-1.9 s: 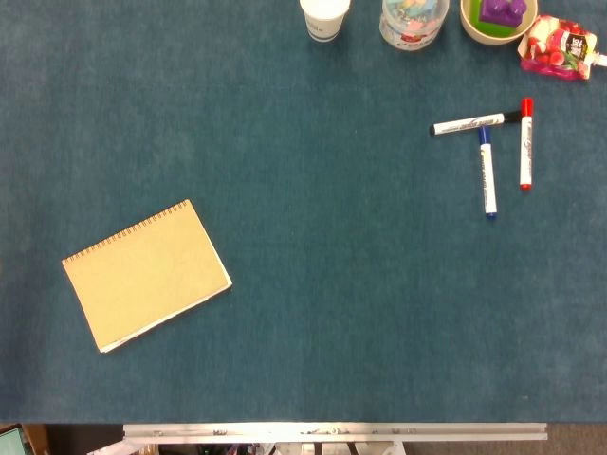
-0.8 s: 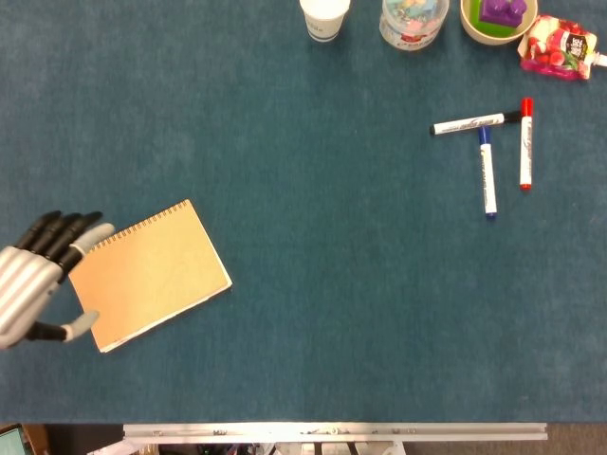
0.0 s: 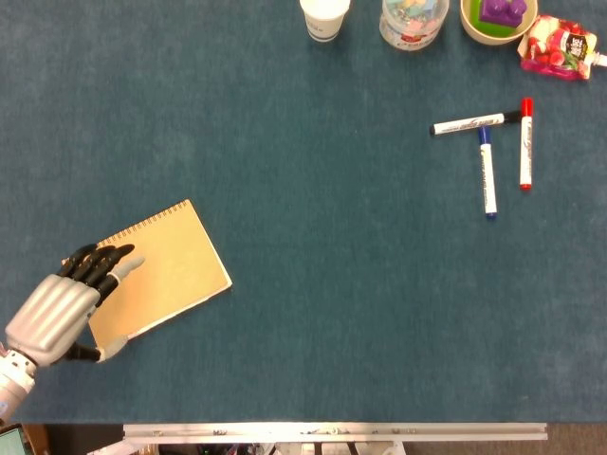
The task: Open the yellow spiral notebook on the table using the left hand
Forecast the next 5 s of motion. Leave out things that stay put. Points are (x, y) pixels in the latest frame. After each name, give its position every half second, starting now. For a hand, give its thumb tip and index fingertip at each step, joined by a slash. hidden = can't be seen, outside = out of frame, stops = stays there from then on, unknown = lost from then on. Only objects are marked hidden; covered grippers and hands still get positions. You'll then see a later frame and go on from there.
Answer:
yellow spiral notebook: (147, 275) (147, 275) (147, 275) (145, 264) (144, 250) (145, 241) (146, 239) (146, 239) (154, 232) (188, 215) (191, 214)
five-fingered robot hand: (125, 338)/(142, 260) (140, 347)/(152, 271) (136, 345)/(148, 273) (116, 321)/(125, 252) (102, 287)/(112, 211) (86, 267)/(100, 192) (73, 280)/(91, 209) (77, 286)/(94, 216) (87, 263)/(107, 195) (121, 230)/(148, 164) (117, 226)/(122, 150)

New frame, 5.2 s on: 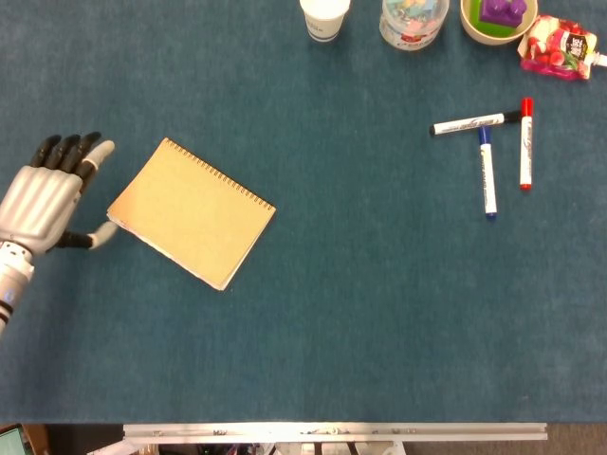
yellow spiral notebook: (193, 213) (193, 213) (193, 213) (193, 213) (193, 213) (188, 216) (167, 222) stops
five-fingered robot hand: (116, 224)/(112, 144) (188, 226)/(184, 165) (251, 232)/(246, 189) (274, 237)/(265, 199) (279, 244)/(269, 205) (271, 272)/(263, 231) (241, 303)/(238, 257) (213, 303)/(226, 250) (135, 265)/(190, 209) (110, 259)/(165, 205) (107, 266)/(162, 216)

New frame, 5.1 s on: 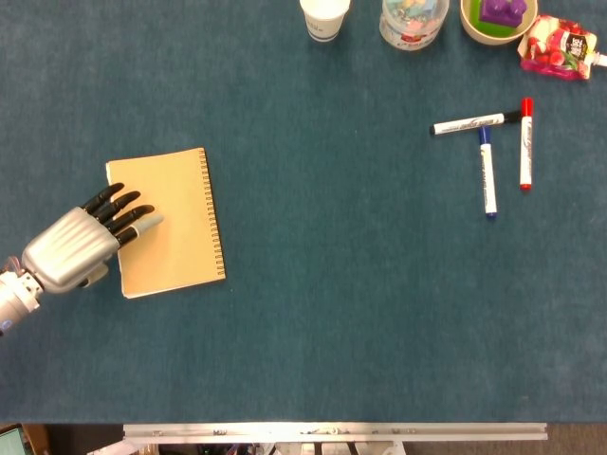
yellow spiral notebook: (165, 223) (166, 222) (171, 220) (174, 219) (174, 219) (178, 216) (187, 209) (191, 205) (188, 208) (131, 213) (128, 226)
five-fingered robot hand: (106, 267)/(161, 218) (123, 273)/(177, 224) (136, 270)/(192, 221) (129, 270)/(182, 219) (121, 276)/(173, 225) (139, 275)/(189, 222) (168, 262)/(214, 211) (181, 252)/(214, 224) (182, 250)/(201, 241) (121, 249)/(134, 246) (149, 265)/(162, 265)

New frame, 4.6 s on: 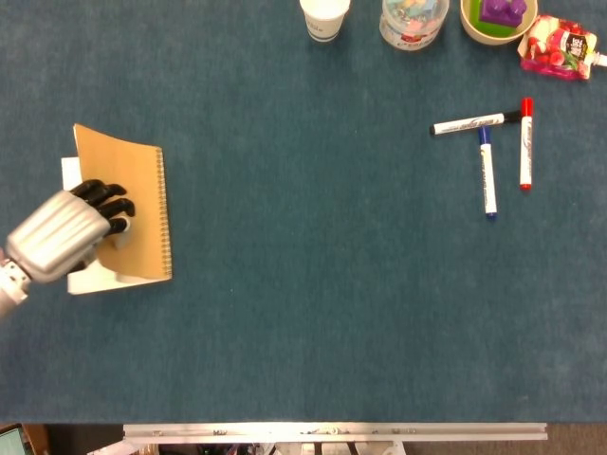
yellow spiral notebook: (118, 214) (130, 229) (144, 242) (164, 250) (188, 260) (200, 261) (210, 264) stops
five-fingered robot hand: (106, 249)/(119, 246) (160, 269)/(173, 270) (211, 287)/(226, 290) (250, 300)/(268, 298) (276, 310)/(313, 295) (292, 316)/(340, 290) (302, 319)/(353, 299) (311, 329)/(361, 313) (285, 308)/(337, 282) (239, 289)/(288, 256) (247, 295)/(294, 262)

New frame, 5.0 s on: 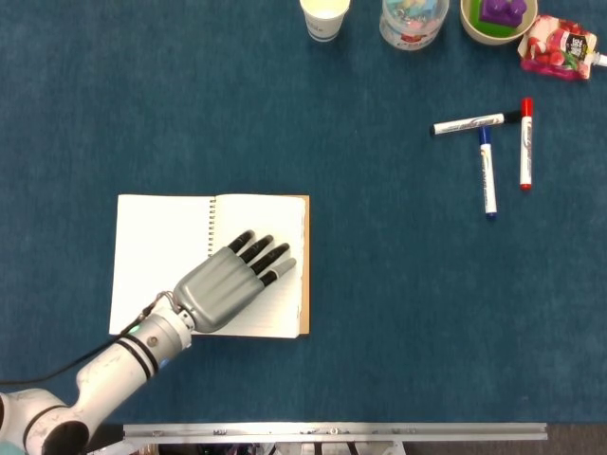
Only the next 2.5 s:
five-fingered robot hand: (247, 295)/(294, 262) (241, 292)/(286, 257) (243, 295)/(289, 260) (243, 296)/(289, 261) (217, 282)/(264, 236) (182, 264)/(229, 204)

